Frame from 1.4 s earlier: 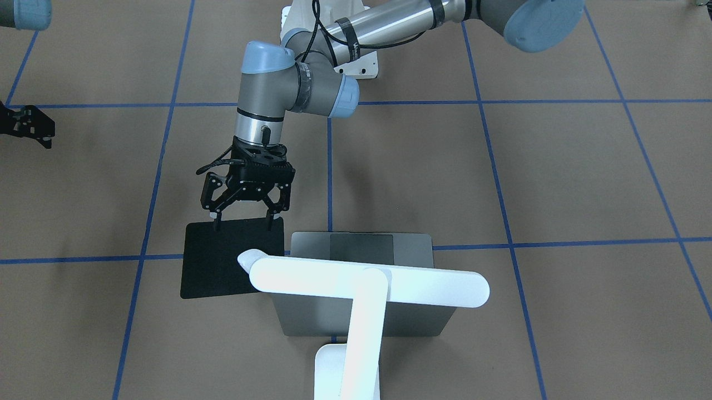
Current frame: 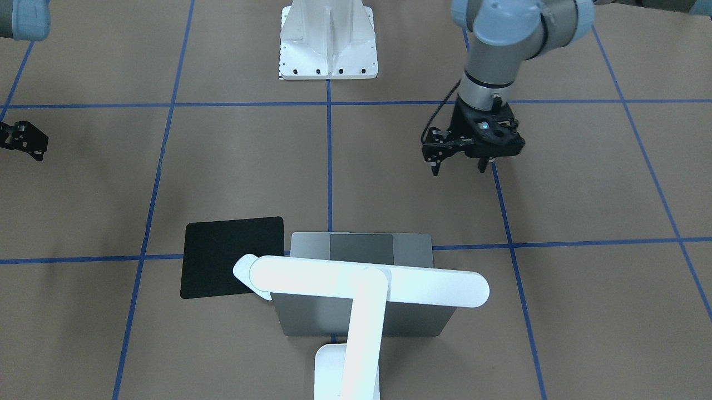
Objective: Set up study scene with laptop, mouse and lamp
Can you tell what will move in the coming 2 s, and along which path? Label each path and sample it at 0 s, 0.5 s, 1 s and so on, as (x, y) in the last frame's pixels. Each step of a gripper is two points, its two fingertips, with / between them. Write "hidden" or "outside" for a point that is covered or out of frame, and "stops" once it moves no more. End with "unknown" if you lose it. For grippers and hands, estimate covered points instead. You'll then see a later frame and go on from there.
robot's left gripper: (478, 171)/(435, 173) (568, 177)/(524, 178) (658, 176)/(611, 174) outside/(702, 171) outside
robot's right gripper: (37, 155)/outside (20, 176)/outside outside outside outside

